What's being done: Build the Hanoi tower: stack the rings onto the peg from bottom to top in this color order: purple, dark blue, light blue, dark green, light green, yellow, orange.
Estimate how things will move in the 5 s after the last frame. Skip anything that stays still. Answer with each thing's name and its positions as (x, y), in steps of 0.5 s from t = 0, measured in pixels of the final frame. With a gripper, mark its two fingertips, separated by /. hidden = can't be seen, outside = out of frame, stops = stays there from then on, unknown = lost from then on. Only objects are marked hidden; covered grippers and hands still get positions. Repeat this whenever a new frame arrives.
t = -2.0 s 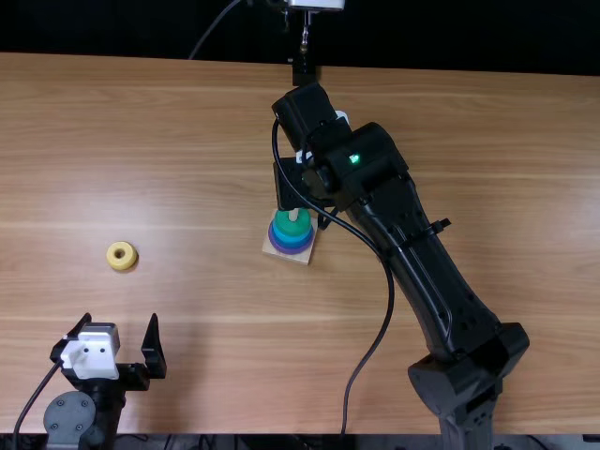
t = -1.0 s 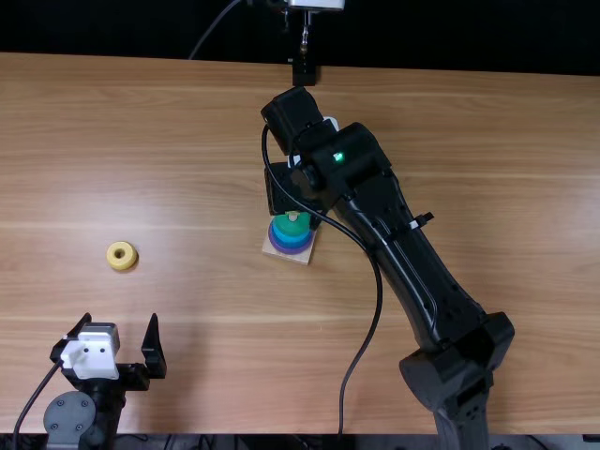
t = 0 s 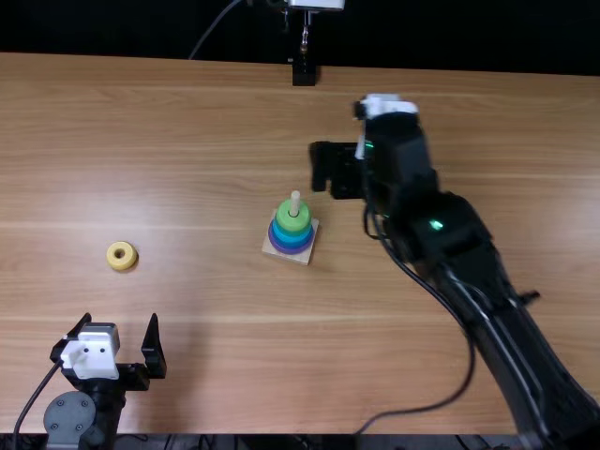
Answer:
robot's left gripper: (94, 316)/(156, 317) (94, 316)/(156, 317) (94, 316)/(156, 317) (94, 316)/(156, 317) (94, 316)/(156, 317) (94, 316)/(156, 317) (94, 316)/(156, 317) (94, 316)/(156, 317) (95, 316)/(156, 317) (84, 313)/(149, 314) (56, 274)/(126, 273)
robot's right gripper: (310, 145)/(370, 142) (402, 192)/(467, 187) (449, 271)/(515, 273) (450, 297)/(513, 302) (442, 304)/(503, 308) (439, 309)/(500, 312) stops

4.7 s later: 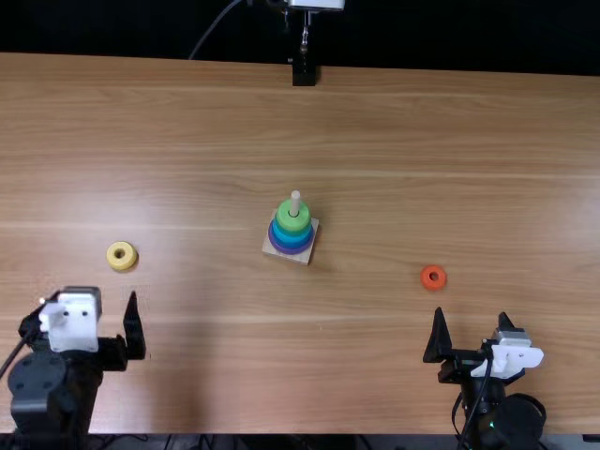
yellow ring: (121, 256) hidden hidden hidden (121, 256) (121, 256) (121, 256) (114, 256) (110, 253) (110, 237) (133, 232)
robot's left gripper: (65, 293)/(135, 294) (63, 273)/(130, 272) (69, 271)/(131, 268) (77, 271)/(134, 267) (80, 258)/(136, 254) (83, 254)/(138, 250) (84, 257)/(138, 253) (94, 256)/(129, 253) (96, 251)/(124, 249) (87, 244)/(118, 242) (127, 222)/(158, 226)

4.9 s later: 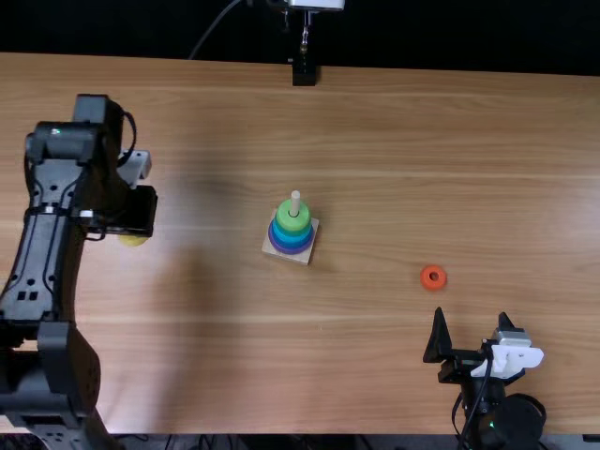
yellow ring: (133, 232) hidden hidden hidden hidden hidden hidden hidden (297, 210) stops
robot's left gripper: (118, 228)/(149, 230) (185, 203)/(216, 208) (224, 195)/(256, 202) (247, 189)/(278, 196) (275, 186)/(306, 192) (278, 188)/(309, 194) (278, 188)/(309, 194) (284, 192)/(315, 198) (278, 193)/(322, 201) (227, 153)/(282, 156) (118, 154)/(179, 146)

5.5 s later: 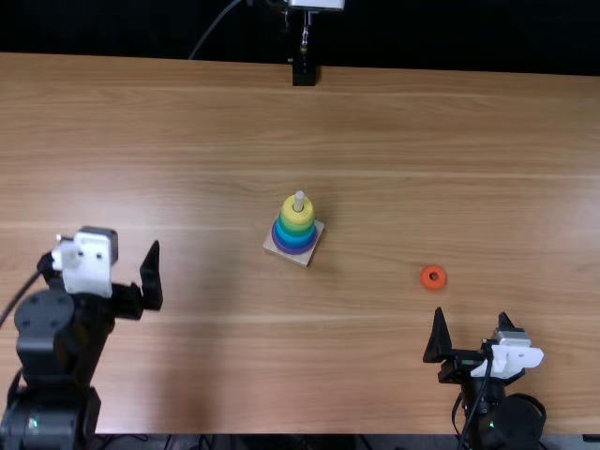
robot's left gripper: (88, 234)/(157, 243) (98, 297)/(162, 307) (97, 302)/(161, 310) (93, 312)/(156, 318) stops
robot's right gripper: (439, 309)/(500, 313) (439, 309)/(500, 313) (439, 309)/(500, 312) (439, 309)/(500, 312) (439, 309)/(500, 312) (439, 309)/(499, 313) (440, 309)/(502, 312) (471, 282)/(541, 287) (451, 266)/(516, 271) (430, 260)/(488, 265) (420, 264)/(474, 274)

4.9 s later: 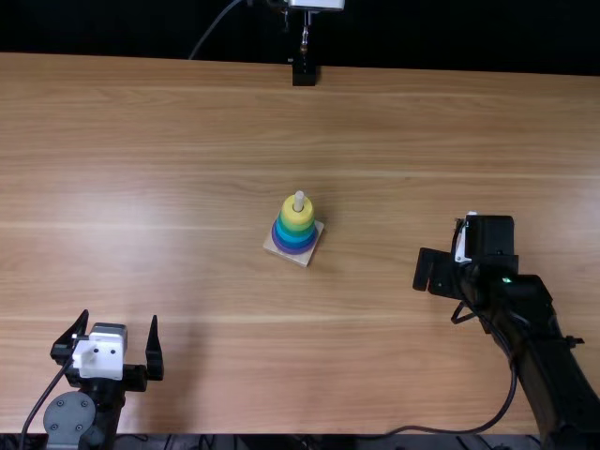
robot's right gripper: (421, 263)/(475, 272) (415, 269)/(468, 278) (413, 259)/(466, 268) (408, 264)/(460, 271) (408, 270)/(458, 276) (415, 272)/(448, 277) (409, 277)/(434, 279) (376, 253)/(403, 250) (334, 212)/(362, 204) (290, 204)/(318, 193) (283, 199)/(311, 188)

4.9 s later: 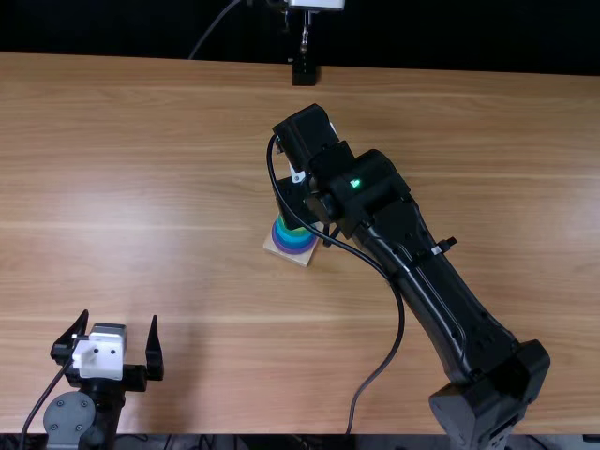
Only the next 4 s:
robot's right gripper: (283, 198)/(311, 188) (282, 199)/(309, 189) (279, 194)/(306, 184) (271, 201)/(316, 184) (300, 169)/(356, 156) (419, 159)/(486, 159) (468, 264)/(536, 271) (445, 306)/(512, 303) (439, 312)/(502, 312)

